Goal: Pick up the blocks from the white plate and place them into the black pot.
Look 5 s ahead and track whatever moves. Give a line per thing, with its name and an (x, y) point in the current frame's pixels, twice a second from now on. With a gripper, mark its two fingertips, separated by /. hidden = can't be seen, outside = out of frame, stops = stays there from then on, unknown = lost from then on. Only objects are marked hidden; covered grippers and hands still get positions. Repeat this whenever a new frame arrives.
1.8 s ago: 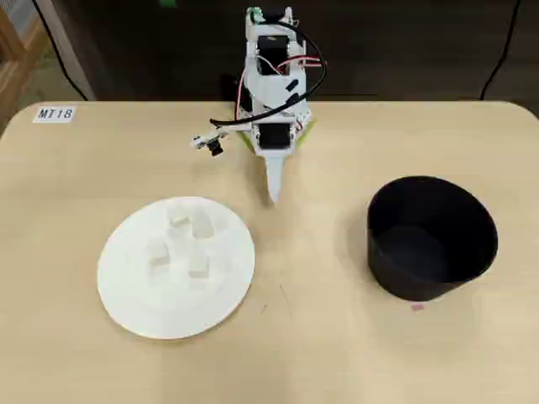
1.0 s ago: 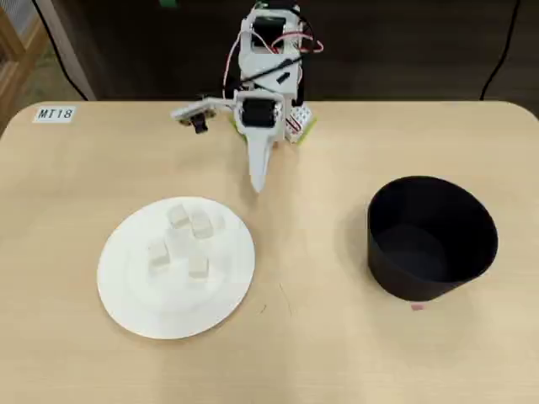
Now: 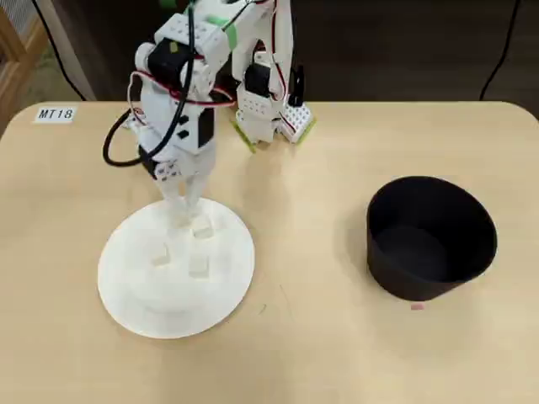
small white cube: (158, 253) (158, 253) (158, 253) (158, 253) (157, 256) (209, 259) (330, 252) (391, 241) (430, 243) (417, 235) (413, 232)
gripper: (185, 210)/(185, 210) (166, 246)/(162, 247) (170, 244)/(135, 253) (170, 245)/(136, 255) (171, 250)/(158, 253) (134, 289)/(120, 294) (364, 244)/(373, 244) (432, 242)/(443, 242) (421, 237)/(443, 237) (337, 234)/(338, 234) (202, 201)/(202, 201)

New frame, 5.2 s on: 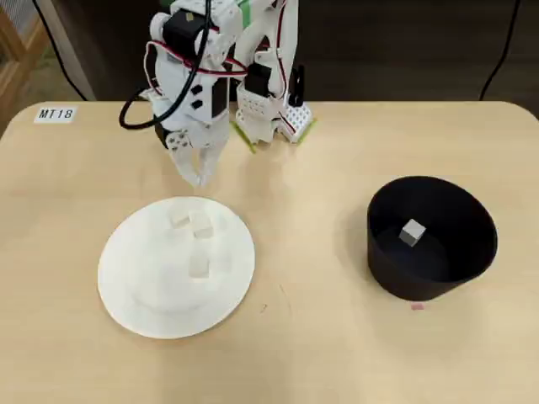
small white cube: (178, 216) (178, 216) (178, 216) (175, 217) (170, 219) (190, 221) (309, 229) (429, 237) (430, 233) (441, 265) (442, 264)
gripper: (197, 186)/(197, 186) (188, 170)/(188, 170) (193, 184)/(162, 204) (196, 196)/(165, 218) (193, 205)/(179, 215) (161, 230)/(149, 237) (371, 238)/(378, 239) (429, 242)/(440, 242) (429, 238)/(441, 239) (412, 225)/(420, 226) (254, 223)/(254, 223)

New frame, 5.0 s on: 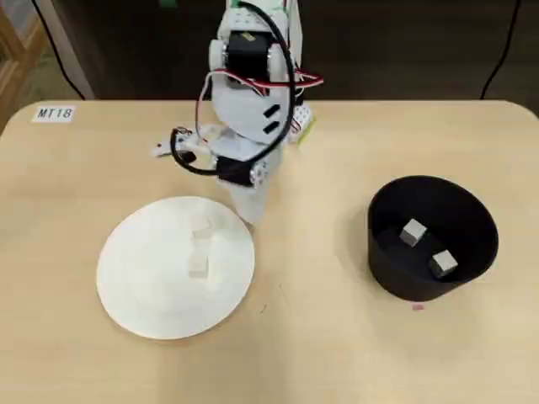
small white cube: (202, 226) (202, 226) (202, 226) (205, 229) (206, 233) (209, 232) (188, 240) (209, 244) (396, 219) (429, 224) (389, 243)
gripper: (254, 223)/(254, 223) (204, 178)/(204, 178) (217, 185)/(204, 188) (226, 195)/(197, 212) (220, 209)/(187, 231) (220, 221)/(207, 229) (195, 225)/(183, 232) (194, 256)/(183, 262) (402, 220)/(413, 220) (441, 224)/(455, 223) (419, 228)/(455, 229)

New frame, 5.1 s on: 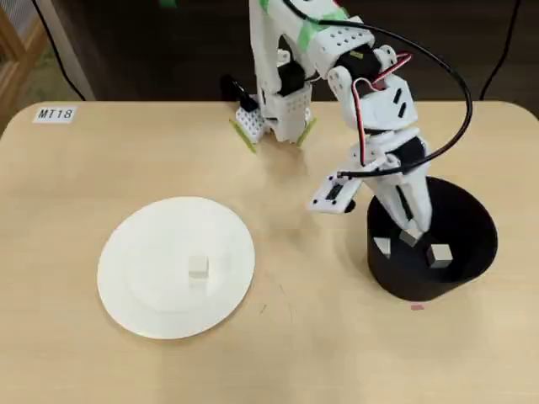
small white cube: (199, 267) (199, 267) (199, 267) (199, 267) (199, 267) (199, 267) (199, 267) (253, 253) (321, 235) (389, 217) (421, 211)
gripper: (408, 229)/(421, 231) (300, 241)/(300, 241) (211, 222)/(211, 222) (191, 232)/(191, 232) (193, 225)/(192, 253) (198, 226)/(198, 269) (208, 232)/(212, 277) (205, 242)/(205, 255) (174, 244)/(168, 254) (375, 221)/(376, 224) (439, 206)/(442, 209)

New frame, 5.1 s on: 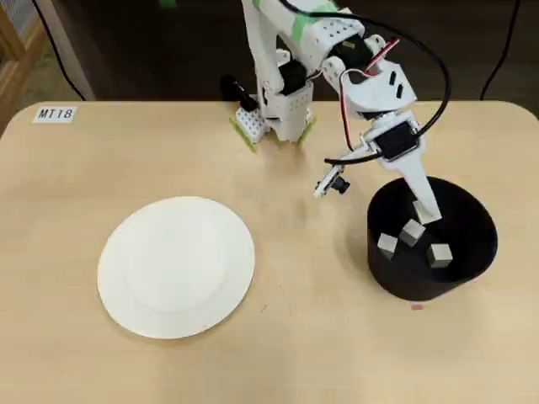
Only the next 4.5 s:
small white cube: (426, 210) (414, 230) (403, 270) stops
gripper: (433, 208)/(437, 212) (426, 212)/(434, 220) (391, 223)/(391, 223) (262, 199)/(262, 199) (274, 185)/(274, 185) (275, 195)/(275, 195) (274, 201)/(274, 201) stops

